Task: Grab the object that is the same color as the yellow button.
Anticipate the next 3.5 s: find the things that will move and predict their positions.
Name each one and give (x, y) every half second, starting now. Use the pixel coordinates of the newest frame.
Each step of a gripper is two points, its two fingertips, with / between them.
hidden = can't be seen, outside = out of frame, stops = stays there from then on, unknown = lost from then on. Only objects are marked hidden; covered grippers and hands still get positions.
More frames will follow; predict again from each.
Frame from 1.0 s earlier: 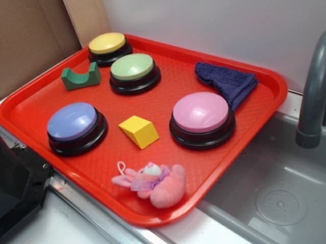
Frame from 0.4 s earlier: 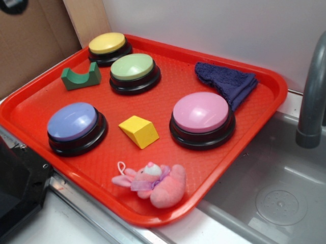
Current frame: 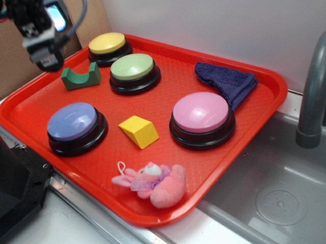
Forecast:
yellow wedge block: (139, 132) (139, 132) (139, 132) (139, 132) (139, 132) (140, 118) (123, 63) (93, 11)
robot's right gripper: (65, 33)/(65, 61) (124, 73)/(101, 106) (152, 110)/(121, 137) (157, 124)/(127, 150) (154, 127)/(133, 147) (152, 119)/(134, 139) (135, 52)/(126, 71) outside/(108, 10)

